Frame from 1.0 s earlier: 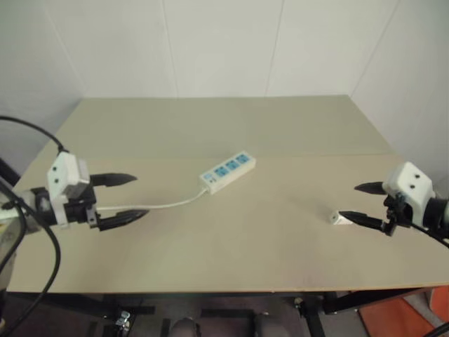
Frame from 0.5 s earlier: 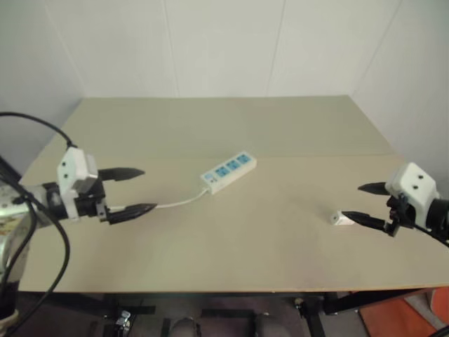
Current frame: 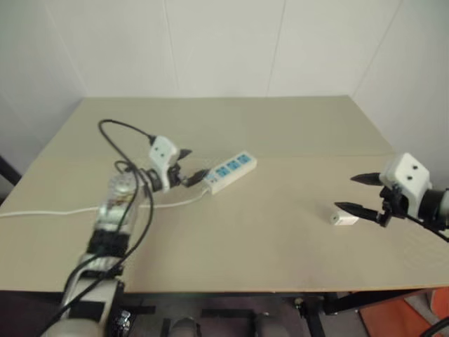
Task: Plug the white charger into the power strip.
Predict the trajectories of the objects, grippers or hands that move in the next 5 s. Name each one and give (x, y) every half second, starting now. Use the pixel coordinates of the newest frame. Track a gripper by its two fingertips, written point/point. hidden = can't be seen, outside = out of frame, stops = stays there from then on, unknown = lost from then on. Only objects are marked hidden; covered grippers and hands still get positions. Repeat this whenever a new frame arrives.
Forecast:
white power strip with blue sockets: (228, 172) (228, 172) (232, 173) (239, 192) (247, 215) (252, 224) (253, 223) (254, 223) (253, 223) (250, 222) (247, 225)
white charger: (344, 218) (344, 218) (347, 219) (347, 219) (347, 219) (347, 219) (347, 219) (330, 210) (286, 189) (250, 187) (240, 199)
left gripper: (192, 151)/(210, 169) (210, 166)/(227, 181) (213, 173)/(232, 187) (219, 186)/(231, 204) (226, 203)/(232, 227) (231, 209)/(234, 236) (232, 209)/(236, 235) (233, 209)/(236, 234) (232, 209)/(236, 234) (229, 209)/(233, 234) (225, 211)/(229, 237)
right gripper: (349, 178)/(334, 203) (347, 177)/(330, 201) (344, 174)/(328, 200) (344, 178)/(330, 205) (342, 184)/(332, 212) (340, 193)/(335, 221) (340, 205)/(339, 228) (322, 201)/(322, 220) (280, 180)/(276, 193) (244, 179)/(239, 187) (234, 191)/(230, 199)

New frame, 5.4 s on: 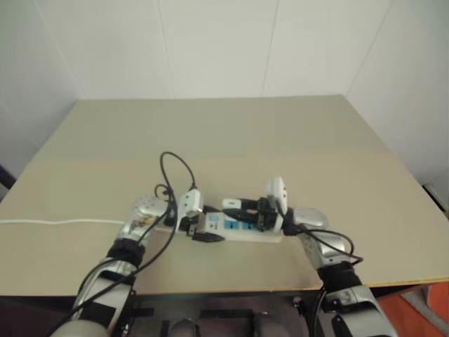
left gripper: (222, 212)/(225, 239) (222, 212)/(226, 239) (222, 212)/(226, 239) (222, 213)/(227, 239) (223, 213)/(227, 239) (224, 213)/(228, 240) (224, 213)/(227, 240) (224, 215)/(227, 242) (223, 215)/(227, 242) (215, 212)/(215, 241) (206, 210)/(203, 241)
right gripper: (225, 201)/(222, 211) (222, 200)/(219, 209) (222, 201)/(218, 210) (224, 203)/(220, 212) (225, 204)/(222, 214) (227, 205)/(224, 216) (227, 206)/(223, 217) (228, 207)/(224, 219) (229, 206)/(226, 219) (252, 196)/(248, 215) (274, 186)/(269, 211)

